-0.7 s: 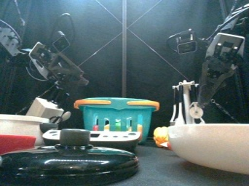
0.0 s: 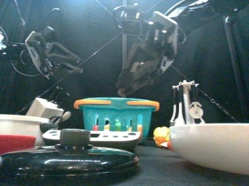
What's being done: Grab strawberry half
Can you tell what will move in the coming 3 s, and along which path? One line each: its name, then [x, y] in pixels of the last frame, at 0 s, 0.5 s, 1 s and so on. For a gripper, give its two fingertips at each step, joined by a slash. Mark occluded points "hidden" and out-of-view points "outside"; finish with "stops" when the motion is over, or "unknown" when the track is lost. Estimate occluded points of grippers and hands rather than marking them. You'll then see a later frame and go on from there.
red strawberry half: [16, 145] [16, 145] [16, 145] [17, 145] [22, 132] [28, 119] [33, 107]
left gripper: [80, 60]/[82, 71] [70, 59]/[72, 71] [67, 59]/[69, 71] [64, 58]/[66, 71] stops
right gripper: [118, 91]/[123, 96] [32, 91]/[57, 106] [16, 117]/[44, 125] [0, 143]/[30, 143] [5, 132]/[33, 133] [9, 121]/[36, 122] [14, 109]/[40, 112]

